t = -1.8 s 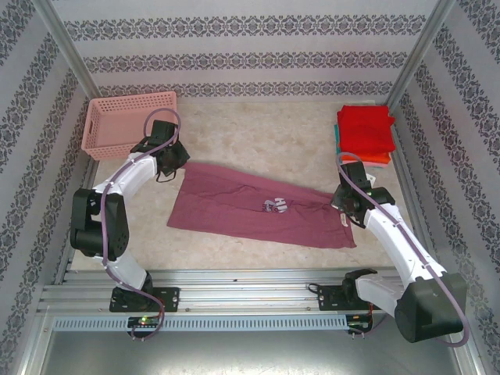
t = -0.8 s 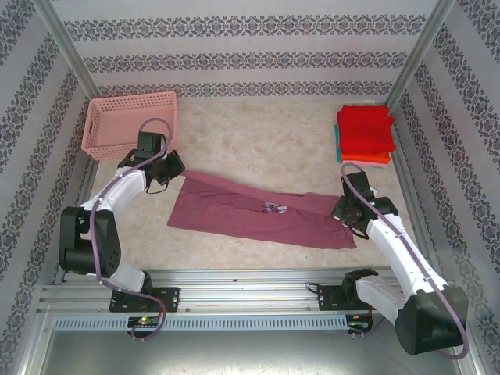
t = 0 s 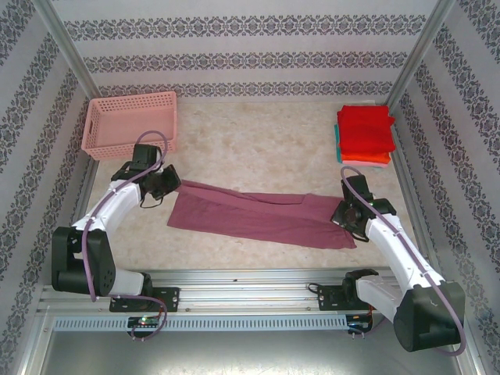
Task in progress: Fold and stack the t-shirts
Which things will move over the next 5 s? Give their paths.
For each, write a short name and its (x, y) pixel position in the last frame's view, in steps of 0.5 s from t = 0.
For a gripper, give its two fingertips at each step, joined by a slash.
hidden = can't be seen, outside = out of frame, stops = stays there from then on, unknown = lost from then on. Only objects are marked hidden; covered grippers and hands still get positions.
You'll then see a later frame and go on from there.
maroon t-shirt: (261, 216) (262, 216) (262, 216) (262, 216) (262, 217) (263, 222) (263, 222) (261, 221) (250, 216) stops
robot's left gripper: (177, 183)/(177, 183) (178, 198)/(178, 198) (179, 203)/(179, 203) (170, 189)/(190, 181) (199, 202)/(206, 199) (194, 213)/(202, 209) (198, 193)/(208, 189) (204, 196)/(212, 191) (192, 190)/(199, 185) stops
robot's right gripper: (345, 221)/(345, 221) (344, 227)/(344, 227) (341, 231)/(341, 231) (315, 208)/(334, 213) (276, 207)/(285, 208) (287, 222)/(293, 223) (311, 200)/(326, 206) (305, 197)/(312, 199) (292, 171)/(302, 173) (292, 192)/(297, 193) (297, 194)/(297, 194)

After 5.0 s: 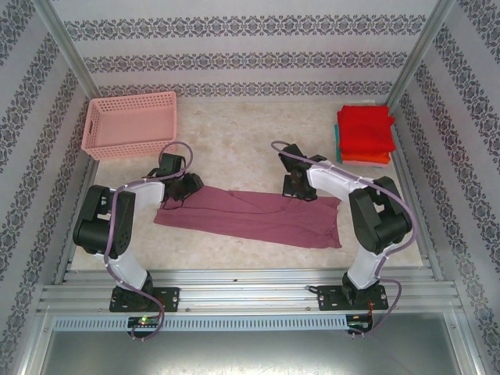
maroon t-shirt: (249, 215) (249, 215) (249, 215) (248, 215) (249, 199) (246, 185) (246, 185) (245, 184) (240, 179) stops
robot's left gripper: (191, 190)/(199, 185) (191, 190)/(198, 184) (191, 190)/(198, 184) (189, 190)/(197, 185) (190, 198)/(198, 192) (202, 217)/(212, 211) (190, 201)/(203, 195) (192, 222)/(197, 221) (207, 235)/(212, 233) (185, 212)/(210, 204) (169, 189)/(189, 174)
robot's right gripper: (297, 194)/(297, 194) (307, 208)/(307, 208) (290, 221)/(296, 223) (296, 210)/(310, 215) (295, 171)/(305, 178) (271, 132)/(282, 137) (282, 138)/(294, 144) (278, 156)/(282, 159) (256, 139)/(264, 143) (252, 142)/(277, 141) (224, 220)/(236, 196)

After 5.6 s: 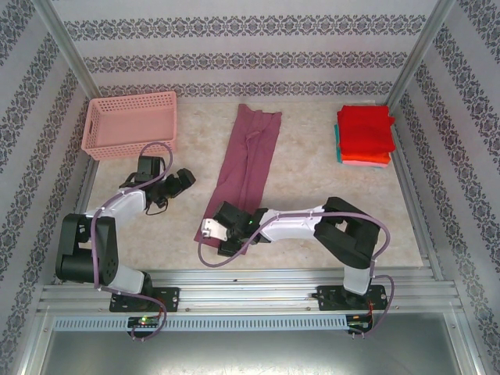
maroon t-shirt: (241, 179) (241, 179) (246, 179) (250, 175) (250, 167) (251, 161) (251, 159) (251, 158) (251, 158) (251, 158) (249, 163)
robot's left gripper: (171, 195)/(191, 180) (172, 198)/(191, 183) (173, 196)/(192, 182) (174, 194)/(193, 180) (174, 194)/(193, 180) (175, 194)/(194, 180) (175, 194)/(194, 181) (175, 194)/(194, 181) (183, 190)/(203, 178) (230, 172)/(237, 169) (233, 181)/(238, 179)
robot's right gripper: (221, 248)/(225, 230) (221, 242)/(222, 235) (232, 242)/(232, 242) (245, 213)/(245, 213) (254, 174)/(254, 174) (251, 167)/(251, 167) (252, 161)/(252, 161) (250, 160)/(250, 160) (250, 166)/(256, 150) (262, 155)/(279, 148) (256, 169)/(267, 168)

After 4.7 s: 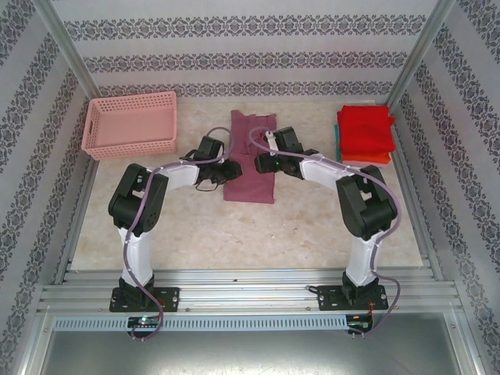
maroon t-shirt: (251, 158) (248, 167) (245, 190) (245, 190) (245, 190) (245, 190) (247, 193) (250, 196) (253, 199) stops
robot's left gripper: (234, 175)/(240, 173) (232, 189)/(238, 187) (232, 214)/(238, 210) (195, 196)/(209, 187) (193, 197)/(207, 189) (193, 200)/(207, 191) (194, 197)/(208, 189) (206, 188)/(217, 180) (218, 180)/(225, 175) (227, 179)/(230, 177) (222, 185)/(228, 181)
robot's right gripper: (259, 163)/(273, 159) (254, 178)/(265, 177) (253, 202)/(266, 198) (240, 238)/(245, 216) (248, 245)/(248, 229) (247, 235)/(247, 235) (251, 236)/(251, 236) (258, 238)/(258, 238) (263, 238)/(263, 238) stops

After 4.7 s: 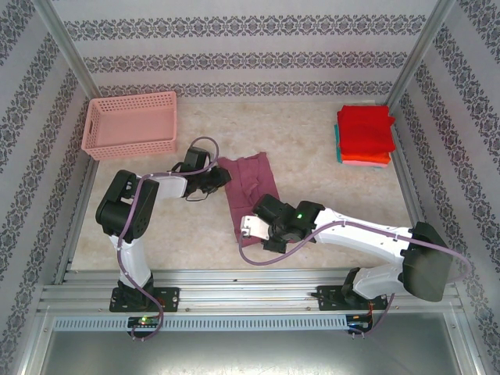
maroon t-shirt: (254, 200) (254, 200) (254, 200) (255, 200) (256, 198) (254, 193) (253, 191) stops
robot's left gripper: (225, 181)/(230, 178) (222, 184)/(226, 181) (226, 185)/(227, 184) (231, 188)/(231, 188) (229, 194)/(229, 194) (229, 194)/(229, 194) (229, 194)/(229, 194) (229, 194)/(229, 194) (228, 194)/(228, 194) (224, 194)/(228, 192) (212, 183)/(228, 178)
robot's right gripper: (265, 238)/(265, 238) (263, 238)/(263, 238) (263, 237)/(263, 237) (262, 237)/(262, 237) (260, 200)/(260, 200) (249, 171)/(249, 171) (246, 164)/(246, 164) (245, 163)/(245, 163) (250, 162)/(250, 162) (249, 169)/(253, 154) (264, 151)/(281, 146)

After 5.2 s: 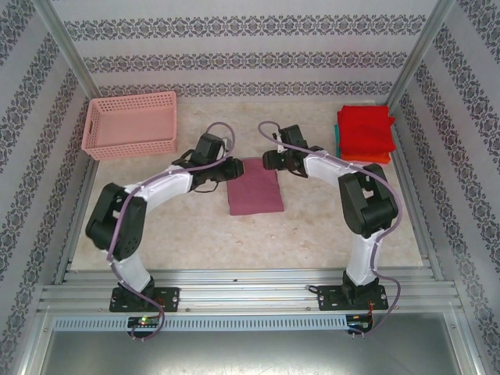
maroon t-shirt: (254, 187) (252, 187) (252, 186) (251, 186) (250, 186) (249, 185) (255, 183) (291, 164) (328, 132) (344, 119) (352, 118)
robot's left gripper: (236, 170)/(241, 169) (229, 181)/(235, 180) (226, 178)/(241, 174) (223, 191)/(232, 188) (227, 189)/(231, 188) (228, 189)/(231, 188) (219, 191)/(238, 185) (210, 182)/(232, 178) (212, 177)/(235, 176) stops
robot's right gripper: (267, 160)/(280, 160) (265, 163)/(275, 163) (267, 170)/(284, 174) (263, 177)/(276, 183) (253, 178)/(263, 183) (246, 180)/(251, 183) (252, 182)/(253, 182) (295, 159)/(296, 159) (325, 123)/(326, 122) (360, 101)/(361, 100) (367, 111)/(368, 111)

